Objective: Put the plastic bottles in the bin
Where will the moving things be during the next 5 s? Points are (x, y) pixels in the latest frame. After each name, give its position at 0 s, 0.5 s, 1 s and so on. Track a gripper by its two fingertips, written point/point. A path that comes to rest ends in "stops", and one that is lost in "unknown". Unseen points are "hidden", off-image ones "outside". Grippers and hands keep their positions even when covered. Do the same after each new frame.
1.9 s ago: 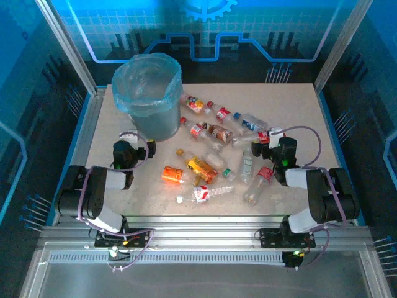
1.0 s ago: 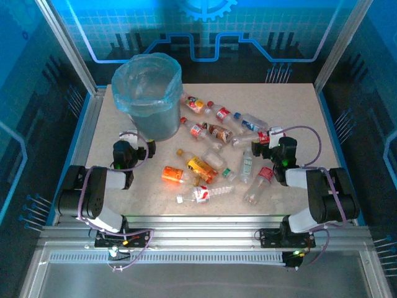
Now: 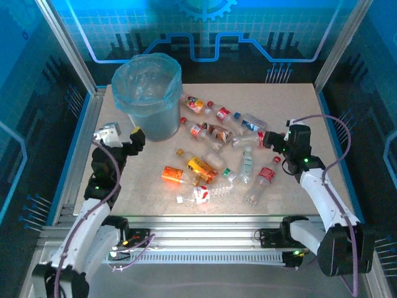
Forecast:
clear cola bottle with red label: (261, 183) (261, 183) (261, 183) (262, 183) (266, 179) (255, 149) (243, 132) (232, 136) (225, 138) (209, 119) (175, 84)
robot's left gripper: (118, 130)/(138, 128) (125, 109)/(145, 112) (188, 121)/(204, 136) (202, 128)/(216, 146) (202, 122)/(218, 139) (209, 107)/(227, 118) (229, 109)/(240, 110) (222, 103)/(231, 103) (221, 100)/(225, 100) (201, 84)/(207, 84) (147, 36)/(154, 34)
robot's right gripper: (269, 135)/(291, 141) (262, 172)/(279, 180) (252, 187)/(271, 193) (253, 191)/(269, 196) (260, 189)/(268, 192) (261, 170)/(268, 172) (240, 149)/(245, 146) (231, 158)/(235, 154) (229, 161)/(234, 156) (225, 150)/(242, 139) (207, 130)/(227, 123)

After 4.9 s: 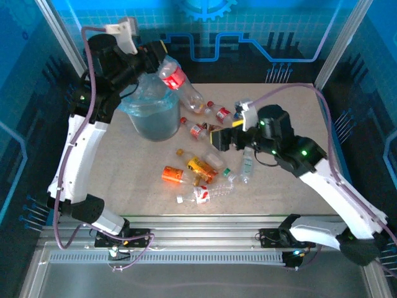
clear cola bottle with red label: (180, 85) (158, 78) (148, 82) (153, 96) (152, 102) (151, 105) stops
clear cola bottle with red label: hidden hidden (257, 140) (257, 140) (257, 140) (257, 140) (257, 140) (257, 140) (257, 140) (259, 139) (261, 132)
robot's left gripper: (156, 46)/(163, 44) (125, 29)/(133, 27) (135, 51)/(142, 50) (141, 68)/(152, 67) (139, 59)/(150, 58) (165, 53)/(177, 56) (219, 100)/(231, 109) (235, 126)/(247, 136) (235, 123)/(247, 135) (234, 123)/(247, 134) (231, 117)/(245, 128)
robot's right gripper: (213, 133)/(233, 125) (189, 119)/(209, 112) (184, 124)/(203, 117) (184, 128)/(203, 122) (187, 130)/(206, 123) (225, 120)/(245, 118) (256, 132)/(273, 143) (251, 135)/(265, 148) (250, 133)/(263, 147) (253, 135)/(262, 146) (257, 127)/(264, 135)

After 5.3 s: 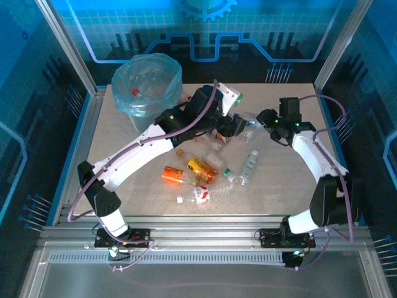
clear cola bottle with red label: (262, 125) (248, 117) (231, 129) (223, 133) (220, 131) (201, 105) (170, 80) (150, 73) (149, 90) (152, 102) (155, 105)
robot's left gripper: (228, 111)/(243, 121) (214, 94)/(230, 98) (219, 94)/(232, 97) (221, 96)/(227, 98) (219, 95)/(223, 97) (194, 73)/(200, 73) (138, 25)/(145, 25) (136, 40)/(142, 40) (140, 59)/(146, 60) (142, 76)/(154, 78) (140, 67)/(153, 69)
robot's right gripper: (261, 118)/(268, 126) (242, 119)/(252, 119) (223, 136)/(231, 129) (218, 142)/(225, 134) (216, 143)/(228, 131) (218, 128)/(237, 113) (204, 122)/(220, 107) (176, 132)/(188, 113) (174, 137)/(185, 118) (169, 141)/(178, 121) (165, 140)/(175, 119)

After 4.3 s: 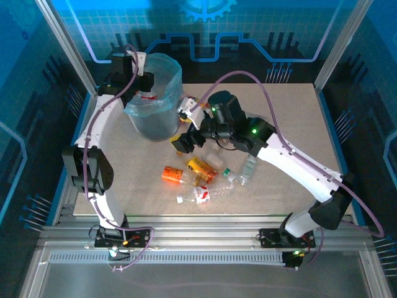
clear cola bottle with red label: (151, 101) (154, 103) (156, 106) (158, 108) (158, 108) (158, 108) (158, 108) (158, 108) (158, 108) hidden hidden
robot's left gripper: (145, 76)/(150, 77) (141, 74)/(154, 76) (133, 60)/(147, 61) (166, 64)/(182, 70) (204, 94)/(218, 100) (212, 105)/(226, 110) (213, 106)/(227, 111) (213, 107)/(227, 111) (213, 105)/(227, 109) (210, 95)/(224, 97) (198, 89)/(211, 86)
robot's right gripper: (172, 140)/(182, 120) (166, 143)/(175, 122) (174, 137)/(186, 117) (213, 125)/(232, 114) (240, 118)/(256, 116) (231, 123)/(243, 119) (229, 126)/(241, 123) (230, 130)/(239, 127) (232, 127)/(240, 125) (233, 124)/(242, 121) (227, 135)/(234, 131)

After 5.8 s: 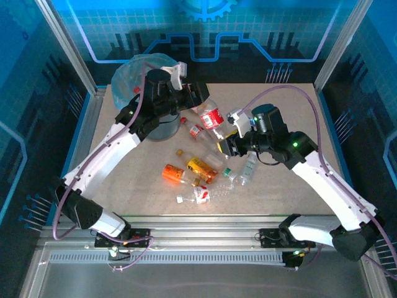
clear cola bottle with red label: (214, 123) (212, 122) (176, 92) (150, 74) (146, 81) (148, 93) (149, 103) (150, 105) stops
robot's left gripper: (200, 91)/(208, 89) (200, 90)/(205, 88) (159, 63)/(164, 61) (119, 31)/(127, 30) (126, 43)/(134, 42) (137, 71)/(144, 72) (137, 72)/(148, 74) (137, 75)/(148, 76) (125, 70)/(139, 72) (143, 140)/(156, 145) (151, 155)/(163, 158)
robot's right gripper: (220, 143)/(226, 138) (217, 146)/(229, 137) (215, 141)/(230, 130) (195, 129)/(210, 117) (172, 115)/(187, 105) (173, 121)/(189, 111) (174, 123)/(189, 115) (175, 125)/(190, 117) (181, 124)/(197, 114) (207, 151)/(223, 140) (207, 177)/(219, 162)

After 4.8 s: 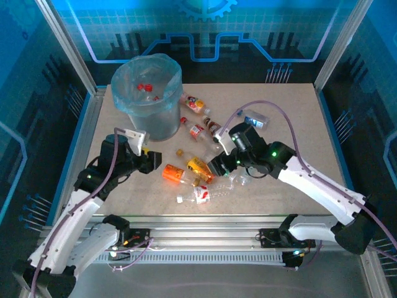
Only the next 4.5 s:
clear bottle with red and white label: (207, 194) (207, 194) (207, 194) (207, 194) (207, 194) (207, 190) (214, 169) (218, 154) (218, 151) (194, 100)
robot's left gripper: (149, 151)/(160, 154) (152, 157)/(164, 159) (152, 156)/(166, 159) (152, 155)/(167, 159) (151, 155)/(166, 158) (151, 152)/(166, 155) (156, 118)/(170, 124) (188, 118)/(193, 126) (200, 124)/(202, 127) (190, 86)/(196, 90)
robot's right gripper: (211, 164)/(225, 151) (202, 176)/(212, 163) (209, 200)/(209, 181) (215, 199)/(213, 180) (214, 200)/(212, 182) (216, 198)/(214, 186) (221, 176)/(224, 164) (218, 163)/(221, 150) (218, 163)/(221, 150) (215, 147)/(227, 125)

